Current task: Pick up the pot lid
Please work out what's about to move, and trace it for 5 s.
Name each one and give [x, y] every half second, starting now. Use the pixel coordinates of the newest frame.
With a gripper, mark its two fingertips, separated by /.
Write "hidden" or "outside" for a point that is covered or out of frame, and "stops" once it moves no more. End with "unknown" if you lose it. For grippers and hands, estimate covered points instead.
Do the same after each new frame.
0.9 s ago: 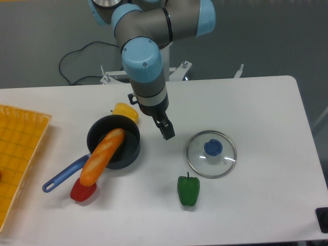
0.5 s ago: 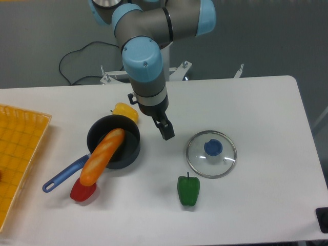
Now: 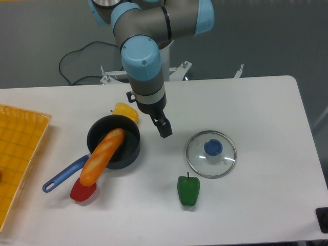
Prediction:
gripper: [164, 134]/[150, 111] [164, 130]/[150, 108] [166, 130]/[151, 108] [180, 132]/[163, 111] [190, 144]/[172, 123] [206, 152]/[190, 130] [216, 153]/[200, 132] [224, 153]/[207, 131] [227, 161]/[210, 140] stops

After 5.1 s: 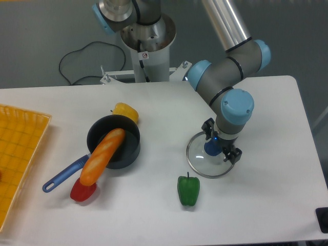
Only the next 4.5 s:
glass pot lid with blue knob: [211, 154] [211, 154] [211, 154] [211, 154] [212, 155] [212, 156] [212, 156] [209, 154] [202, 150] [196, 146]
gripper: [227, 159]/[209, 139] [225, 158]/[208, 138] [224, 159]/[207, 139] [223, 159]/[207, 139] [222, 158]/[208, 141] [220, 158]/[209, 144] [218, 157]/[208, 146] [220, 157]/[211, 146] [215, 153]/[206, 142] [200, 145]/[192, 134]

